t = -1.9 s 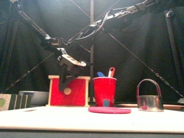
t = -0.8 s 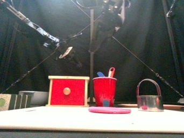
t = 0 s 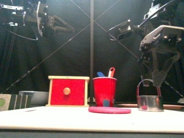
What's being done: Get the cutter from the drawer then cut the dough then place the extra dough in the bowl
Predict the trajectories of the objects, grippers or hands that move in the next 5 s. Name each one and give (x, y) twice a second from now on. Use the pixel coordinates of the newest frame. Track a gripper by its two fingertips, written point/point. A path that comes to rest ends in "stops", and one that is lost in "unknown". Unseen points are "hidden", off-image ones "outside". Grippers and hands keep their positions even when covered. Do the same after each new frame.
round metal cutter with handle: (150, 97) (139, 90) (114, 86) (109, 91) (109, 93) stops
robot's left gripper: (67, 27)/(67, 25) (64, 32)/(65, 30) (55, 43)/(55, 41) (51, 43)/(51, 41) (50, 46)/(51, 44) (61, 37)/(61, 33) (78, 50)/(76, 41) (85, 61)/(84, 54) (85, 73)/(86, 68) (94, 78)/(94, 74) (93, 78)/(94, 75)
robot's right gripper: (151, 80)/(143, 80) (139, 78)/(137, 78) (111, 70)/(111, 71) (108, 78)/(109, 79) (107, 75)/(109, 78) (125, 39)/(118, 53) (135, 50)/(125, 63) (127, 65)/(120, 76) (119, 74)/(115, 85) (123, 71)/(118, 83) (122, 70)/(117, 83)

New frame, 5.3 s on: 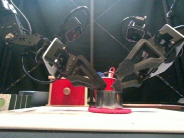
round metal cutter with handle: (109, 93) (109, 93) (107, 93) (107, 94) (107, 95) (108, 95) (112, 95) (114, 95) stops
flat pink dough: (110, 110) (110, 110) (109, 110) (109, 111) (109, 111) (110, 111) (114, 111) (116, 110) stops
robot's left gripper: (93, 78)/(94, 75) (93, 80)/(93, 76) (91, 82)/(90, 79) (89, 85)/(87, 83) (87, 95)/(86, 95) (86, 99)/(84, 99) (86, 99)/(84, 99) (86, 99)/(84, 99) (86, 99)/(84, 100) (83, 103)/(81, 103) (81, 105)/(78, 106)
robot's right gripper: (122, 67)/(117, 81) (122, 71)/(118, 80) (121, 81)/(119, 87) (123, 87)/(121, 93) (125, 97)/(124, 102) (126, 105)/(125, 109) (131, 101)/(129, 105) (132, 95)/(130, 99) (136, 95)/(134, 98) (137, 96)/(134, 99) (138, 99)/(135, 102)

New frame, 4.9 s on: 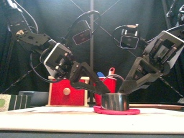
round metal cutter with handle: (115, 95) (114, 95) (114, 96) (114, 96) (114, 95) (114, 95) (108, 94) (103, 91) (105, 94) stops
flat pink dough: (116, 111) (116, 111) (116, 111) (116, 111) (115, 111) (115, 111) (109, 110) (107, 106) (106, 111) stops
robot's left gripper: (82, 104)/(79, 105) (79, 108)/(75, 109) (79, 108)/(75, 110) (77, 110)/(73, 112) (78, 107)/(74, 108) (81, 104)/(75, 104) (80, 91)/(76, 89) (85, 86)/(81, 83) (90, 72)/(87, 66) (75, 76)/(70, 71) (76, 92)/(74, 91)
robot's right gripper: (138, 99)/(135, 101) (141, 103)/(138, 105) (142, 104)/(139, 106) (143, 105)/(140, 107) (140, 103)/(137, 105) (138, 96)/(132, 102) (135, 88)/(129, 96) (133, 87)/(128, 95) (133, 87)/(128, 95) (129, 67)/(123, 78) (114, 62)/(111, 74)

